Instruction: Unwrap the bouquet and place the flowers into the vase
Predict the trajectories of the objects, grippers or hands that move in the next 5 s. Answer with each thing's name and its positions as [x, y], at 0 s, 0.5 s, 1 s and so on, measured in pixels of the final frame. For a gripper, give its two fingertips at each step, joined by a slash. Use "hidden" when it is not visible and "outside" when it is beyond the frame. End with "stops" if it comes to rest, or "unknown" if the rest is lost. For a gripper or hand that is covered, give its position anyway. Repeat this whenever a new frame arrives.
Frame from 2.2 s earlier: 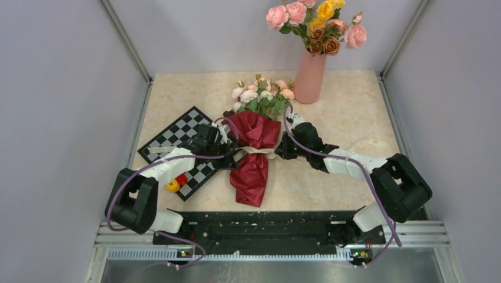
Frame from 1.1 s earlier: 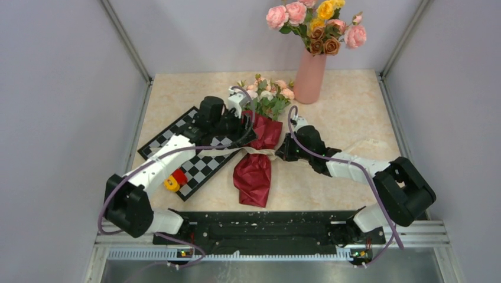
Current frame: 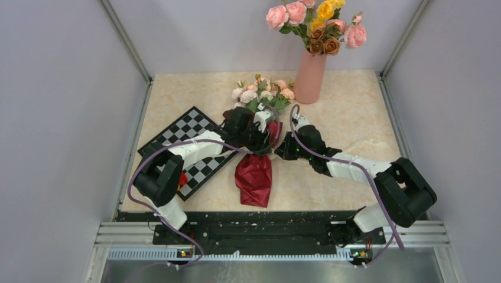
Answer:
robot's left gripper: [266, 146]/[271, 151] [266, 148]/[269, 151] [267, 149]/[267, 149] [266, 143]/[266, 143] [258, 144]/[258, 144] [240, 149]/[240, 149] [221, 154]/[233, 154] [239, 146]/[251, 151] [258, 151]/[268, 160] [259, 155]/[267, 164] [261, 158]/[263, 161]

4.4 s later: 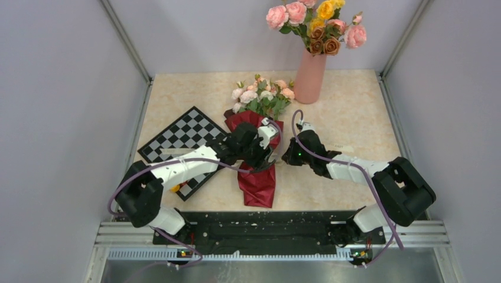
robot's left gripper: [259, 155]/[267, 164] [261, 158]/[265, 162] [262, 158]/[262, 158] [263, 154]/[263, 154] [252, 150]/[252, 150] [227, 145]/[227, 145] [207, 150]/[207, 150] [193, 153]/[212, 148] [242, 151]/[258, 161] [265, 159]/[276, 170] [264, 159]/[272, 167]
robot's right gripper: [284, 157]/[284, 157] [283, 157]/[283, 157] [283, 157]/[283, 157] [284, 157]/[284, 157] [288, 158]/[288, 158] [291, 157]/[291, 157] [292, 157]/[292, 157] [286, 157]/[300, 158] [296, 145]/[311, 147] [299, 146]/[313, 149] [299, 148]/[313, 150]

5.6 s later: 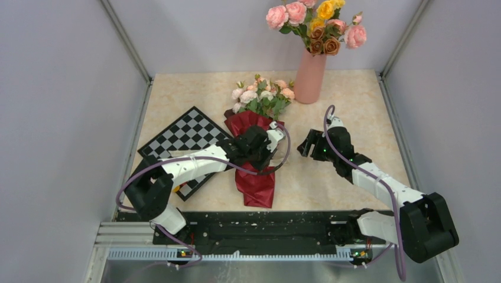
cream ribbon: [249, 157] [248, 156] [244, 155] [229, 154] [216, 157] [213, 159] [216, 159] [221, 157] [226, 158] [230, 159] [230, 159]
robot's left gripper: [266, 162]/[268, 164] [268, 156]/[268, 156] [258, 143]/[258, 143] [215, 123]/[215, 123] [169, 124]/[169, 124] [162, 131]/[162, 131] [161, 133]/[161, 133] [157, 135]/[157, 135] [156, 137]/[156, 137] [151, 139]/[151, 139] [153, 139]/[153, 139]
robot's right gripper: [299, 147]/[313, 150] [299, 147]/[313, 150] [297, 148]/[310, 150] [274, 153]/[288, 146] [242, 156]/[253, 142] [244, 159]/[249, 150] [247, 158]/[247, 158] [260, 149]/[260, 149] [293, 151]/[293, 151] [288, 155]/[302, 154] [255, 151]/[266, 142]

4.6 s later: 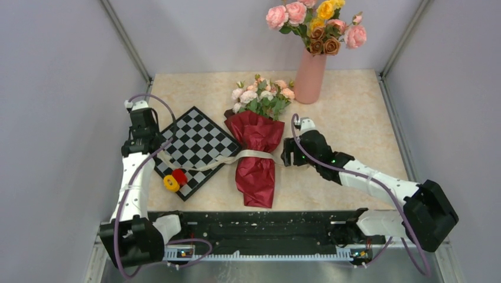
cream ribbon: [230, 159] [230, 159] [230, 159] [230, 159] [231, 159] [235, 158] [243, 157] [250, 159] [255, 159] [260, 159] [261, 159]
robot's left gripper: [151, 139]/[151, 139] [153, 139]/[153, 139] [155, 139]/[155, 139] [156, 140]/[156, 140] [156, 140]/[156, 140] [156, 140]/[156, 140] [156, 140]/[156, 140] [156, 139]/[156, 139] [153, 141]/[158, 139] [147, 143]/[170, 135] [192, 139]/[212, 137]
robot's right gripper: [282, 155]/[297, 152] [251, 155]/[261, 145] [244, 156]/[250, 146] [246, 162]/[251, 153] [250, 155]/[250, 155] [254, 144]/[254, 144] [301, 119]/[301, 119] [355, 119]/[355, 119] [369, 126]/[370, 127] [356, 119]/[375, 129] [317, 136]/[333, 142]

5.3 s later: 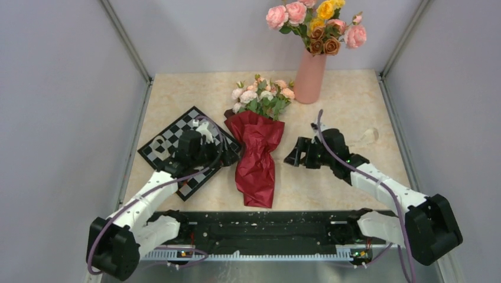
dark red wrapping paper: [255, 156] [255, 156] [258, 156] [260, 154] [260, 154] [260, 155] [260, 155] [261, 155] [261, 155] [264, 155] [268, 155]
robot's left gripper: [223, 159]/[240, 157] [239, 167]/[248, 166] [248, 174]/[248, 174] [254, 172]/[256, 171] [237, 163]/[256, 162] [202, 151]/[222, 146] [183, 144]/[205, 141] [181, 144]/[203, 141] [183, 145]/[205, 143] [198, 147]/[216, 146] [235, 161]/[250, 158]
robot's right gripper: [286, 160]/[298, 161] [269, 179]/[275, 178] [276, 178]/[276, 178] [283, 172]/[284, 172] [277, 163]/[289, 158] [260, 164]/[272, 161] [242, 164]/[255, 160] [251, 162]/[256, 161] [256, 159]/[256, 159] [273, 160]/[273, 160] [293, 159]/[293, 159]

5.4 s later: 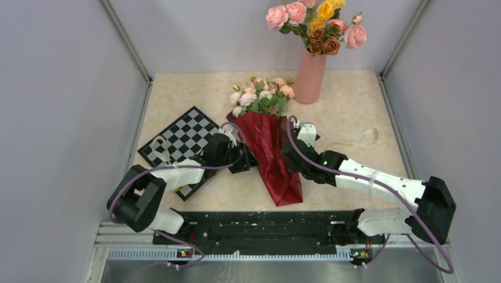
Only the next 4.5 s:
dark red wrapping paper: [272, 155] [273, 156] [274, 157] [277, 158] [278, 159] [278, 159] [278, 159] [283, 159] stops
robot's right gripper: [294, 159]/[294, 159] [294, 159]/[294, 159] [307, 158]/[307, 158] [322, 162]/[326, 164] [312, 149]/[324, 152] [280, 152]/[287, 151] [276, 158]/[281, 157] [287, 157]/[291, 157] [303, 154]/[309, 155] [332, 152]/[341, 156]

